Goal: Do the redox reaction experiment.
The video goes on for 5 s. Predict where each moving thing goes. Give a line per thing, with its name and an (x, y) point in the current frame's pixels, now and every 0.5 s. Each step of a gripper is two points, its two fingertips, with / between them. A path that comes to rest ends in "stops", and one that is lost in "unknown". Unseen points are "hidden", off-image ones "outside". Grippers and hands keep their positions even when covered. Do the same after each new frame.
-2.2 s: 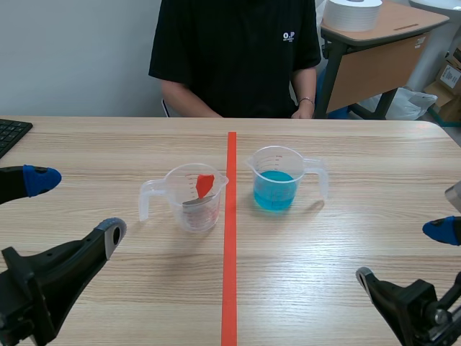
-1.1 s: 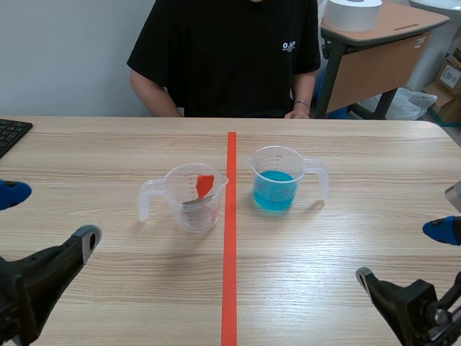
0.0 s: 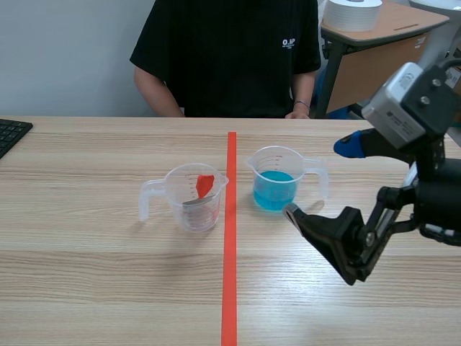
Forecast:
metal strip with red tab: (200, 197) (200, 197) (200, 197) (200, 197) (200, 197) (202, 190) (202, 189) (196, 184) (193, 155) (238, 113) (286, 80)
robot's right gripper: (289, 205)/(337, 149) (242, 218)/(280, 154) (203, 230)/(233, 161) (196, 197)/(223, 133) (189, 187)/(205, 142) (198, 170)/(202, 157) (195, 158)/(196, 157) (185, 146)/(186, 144) (176, 97)/(177, 96) (219, 3)/(220, 2) outside

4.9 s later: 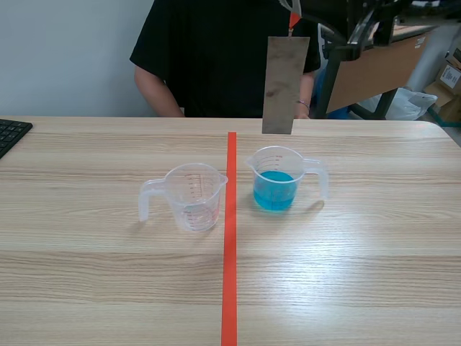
metal strip with red tab: (284, 78) (297, 87) stops
robot's left gripper: outside outside outside outside outside (109, 175)/(109, 175) (203, 144)/(203, 144) (238, 141)/(238, 141) (257, 139)/(257, 139) stops
robot's right gripper: outside (301, 1)/outside stops

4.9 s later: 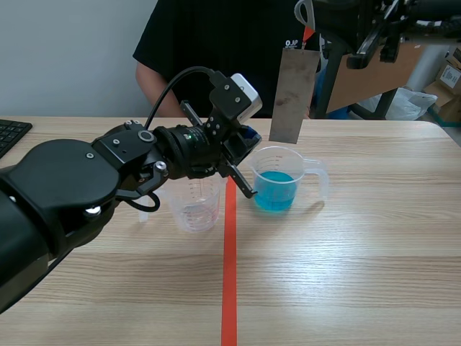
metal strip with red tab: (294, 89) (294, 89) (294, 89) (294, 89) (295, 95) (296, 101) (287, 105) (286, 121) (285, 139) (283, 157) (283, 157)
robot's left gripper: (257, 137)/(257, 137) (257, 137)/(257, 137) (251, 138)/(251, 138) (155, 137)/(155, 137) (27, 267)/(27, 267) outside outside stops
robot's right gripper: (301, 2)/(302, 1) (301, 2)/(302, 1) (301, 2)/(302, 1) (302, 3)/(303, 2) (302, 6)/(303, 5) (301, 24)/(301, 23) (293, 29)/(294, 28) (298, 51)/(299, 50) (284, 81)/(285, 81) (284, 104)/(285, 104) (284, 104)/(285, 103)

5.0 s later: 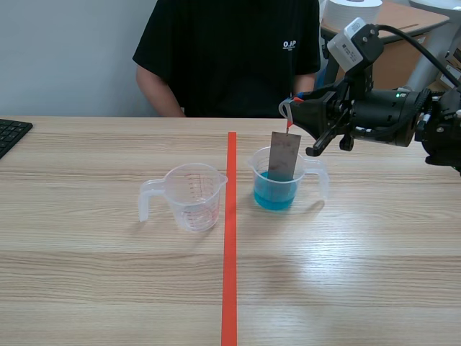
metal strip with red tab: (283, 157) (283, 157) (283, 156) (284, 152) (284, 127) (286, 97) (293, 78) (294, 73) stops
robot's left gripper: outside outside outside outside outside outside outside outside (14, 284)/(14, 284) (119, 194)/(119, 194) (204, 158)/(204, 158)
robot's right gripper: (284, 104)/(285, 103) (284, 104)/(285, 103) (284, 104)/(285, 103) (285, 99)/(286, 99) (290, 58)/(291, 57) (299, 12)/(300, 11) outside outside stops

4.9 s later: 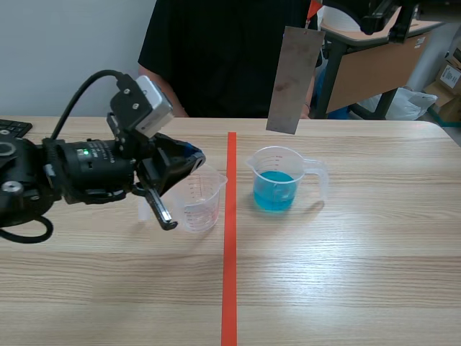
robot's left gripper: (199, 157)/(199, 157) (226, 152)/(226, 152) (245, 128)/(245, 128) (253, 124)/(253, 124) (255, 126)/(255, 126) (255, 126)/(255, 126) (212, 133)/(212, 133) (82, 168)/(82, 168) outside outside outside

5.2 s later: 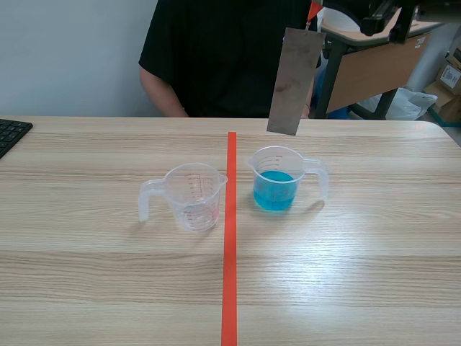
metal strip with red tab: (295, 74) (303, 90) (297, 111) (289, 134) (280, 156) (280, 156) (280, 156) (280, 156) (280, 156) (282, 138) (292, 104)
robot's right gripper: outside (313, 2)/(314, 1) (299, 52)/(299, 51) (287, 96)/(288, 95) (279, 103)/(280, 103) (279, 103)/(280, 103) (279, 103)/(280, 103) (279, 104)/(280, 103) (279, 104)/(280, 103) (285, 75)/(286, 74) (297, 27)/(298, 27)

